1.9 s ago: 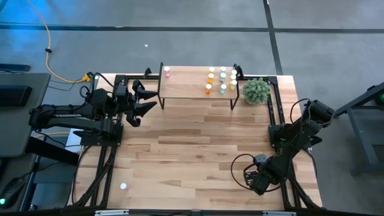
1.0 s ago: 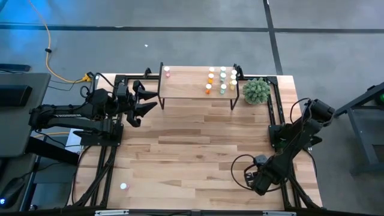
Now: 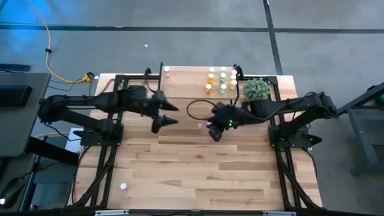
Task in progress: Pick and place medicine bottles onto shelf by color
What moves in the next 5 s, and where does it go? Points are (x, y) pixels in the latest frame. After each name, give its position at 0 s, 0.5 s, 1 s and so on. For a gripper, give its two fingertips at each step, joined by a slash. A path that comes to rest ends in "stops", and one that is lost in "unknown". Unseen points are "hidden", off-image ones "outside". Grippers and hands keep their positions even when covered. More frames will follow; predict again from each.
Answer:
pink bottle with white cap: (205, 125) (197, 128) (195, 127) (194, 127) (195, 127) (190, 119) (175, 101) (168, 98) (169, 101) (171, 102) (172, 103)
robot's left gripper: (178, 110)/(178, 121) (195, 125)/(195, 136) (195, 128)/(195, 137) (195, 130)/(195, 134) (195, 130)/(195, 133) (192, 128)/(192, 131) (179, 101)/(179, 105) (170, 99)/(170, 101) (174, 102)/(174, 105) (176, 105)/(176, 108) (178, 104)/(178, 107)
robot's right gripper: (208, 127)/(210, 124) (198, 131)/(200, 127) (197, 128)/(198, 125) (197, 129)/(198, 125) (196, 129)/(197, 125) (198, 124)/(200, 115) (204, 127)/(206, 118) (194, 118)/(195, 112) (186, 109)/(188, 103) (180, 103)/(180, 103) (178, 101)/(178, 101)

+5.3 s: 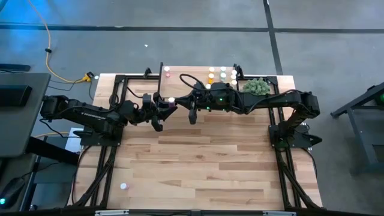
pink bottle with white cap: (172, 103) (170, 104) (172, 97) (174, 91) (176, 85) (176, 84) stops
robot's left gripper: (178, 104)/(178, 107) (178, 105)/(178, 108) (175, 95)/(177, 98) (176, 77)/(180, 79) (175, 80)/(179, 81) (174, 75)/(179, 76) (174, 79)/(180, 80) (175, 83)/(182, 86) (175, 84)/(183, 87) (171, 87)/(180, 93) (164, 97)/(165, 99)
robot's right gripper: (175, 101)/(175, 101) (173, 103)/(173, 102) (183, 96)/(183, 96) (194, 93)/(194, 93) (196, 93)/(196, 93) (196, 93)/(196, 93) (196, 92)/(196, 92) (196, 92)/(196, 92) (196, 92)/(196, 92) (196, 91)/(196, 91) (190, 96)/(190, 96)

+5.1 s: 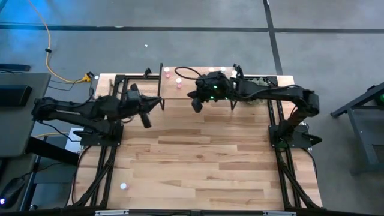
pink bottle with white cap: (179, 83) (179, 83) (179, 83) (178, 83) (175, 82) (172, 81) (170, 80) (169, 78) stops
robot's left gripper: (162, 98)/(162, 98) (143, 102)/(143, 102) (142, 100)/(142, 100) stops
robot's right gripper: (188, 95)/(188, 95) (183, 91)/(183, 91) (183, 87)/(183, 87) (180, 85)/(180, 85) (178, 84)/(178, 84) (176, 82)/(176, 82) (174, 84)/(174, 84) (170, 78)/(170, 78) (173, 82)/(173, 82) (169, 82)/(169, 82) (172, 85)/(172, 85)

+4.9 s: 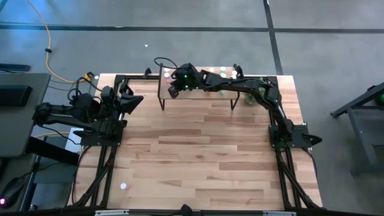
robot's left gripper: (144, 98)/(144, 98) (147, 101)/(147, 101) (148, 106)/(148, 106) (150, 106)/(150, 106) (157, 102)/(157, 111) (158, 120)/(158, 130) (123, 175)/(121, 188) (121, 181)/(119, 194) (122, 181)/(121, 192) (123, 183)/(122, 191) (126, 183)/(125, 189)
robot's right gripper: (170, 84)/(170, 84) (182, 102)/(182, 102) (210, 112)/(210, 112) (215, 113)/(215, 113) (214, 114)/(214, 114) (214, 114)/(214, 114) stops

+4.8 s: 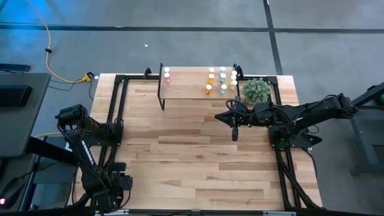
robot's left gripper: (124, 183)/(124, 190) (126, 183)/(125, 188) (144, 155)/(143, 160) (162, 92)/(163, 97) (166, 86)/(167, 90) (167, 83)/(169, 87) (167, 82)/(169, 87) (167, 82)/(168, 86) (167, 82)/(169, 87) (167, 82)/(169, 88) (166, 81)/(170, 90)

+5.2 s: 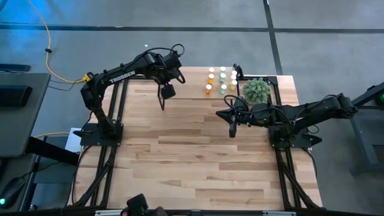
robot's left gripper: (166, 79)/(169, 89) (161, 71)/(166, 81) (166, 90)/(166, 99) (163, 111)/(162, 114) (160, 113)/(160, 113) (147, 116)/(147, 116) (144, 123)/(144, 123) (150, 129)/(150, 129) stops
robot's right gripper: (216, 113)/(216, 113) (216, 113)/(216, 113) (216, 114)/(216, 114) (215, 115)/(215, 115) (215, 115)/(215, 115) (215, 119)/(215, 119) (216, 119)/(216, 119) (215, 123)/(215, 123) (235, 125)/(235, 125) (243, 125)/(243, 125) (240, 128)/(240, 128)

